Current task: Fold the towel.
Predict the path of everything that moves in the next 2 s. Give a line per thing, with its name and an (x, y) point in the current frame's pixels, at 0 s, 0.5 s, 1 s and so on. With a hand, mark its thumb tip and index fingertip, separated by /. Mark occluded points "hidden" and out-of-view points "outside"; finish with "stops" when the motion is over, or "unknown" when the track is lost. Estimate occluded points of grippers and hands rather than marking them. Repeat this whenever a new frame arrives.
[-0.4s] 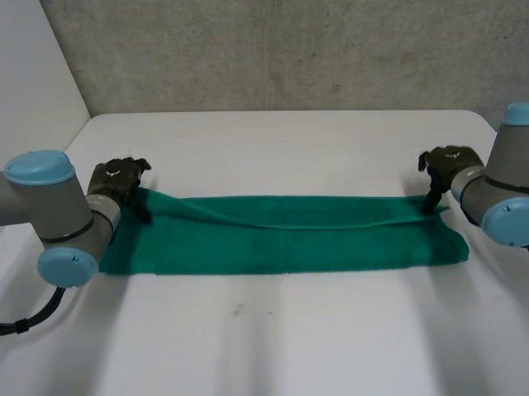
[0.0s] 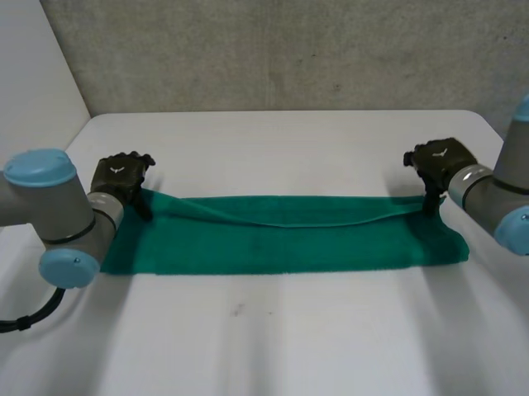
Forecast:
green towel: (283, 233) (283, 232) (298, 234) (313, 237) (328, 239)
left robot hand: (150, 218)/(152, 164) (147, 185)/(150, 130) (144, 199)/(148, 139) (142, 213)/(146, 148) (139, 228)/(144, 157)
right robot hand: (427, 213)/(407, 164) (426, 186)/(417, 132) (417, 183)/(402, 136) (407, 181)/(387, 140) (398, 179)/(372, 144)

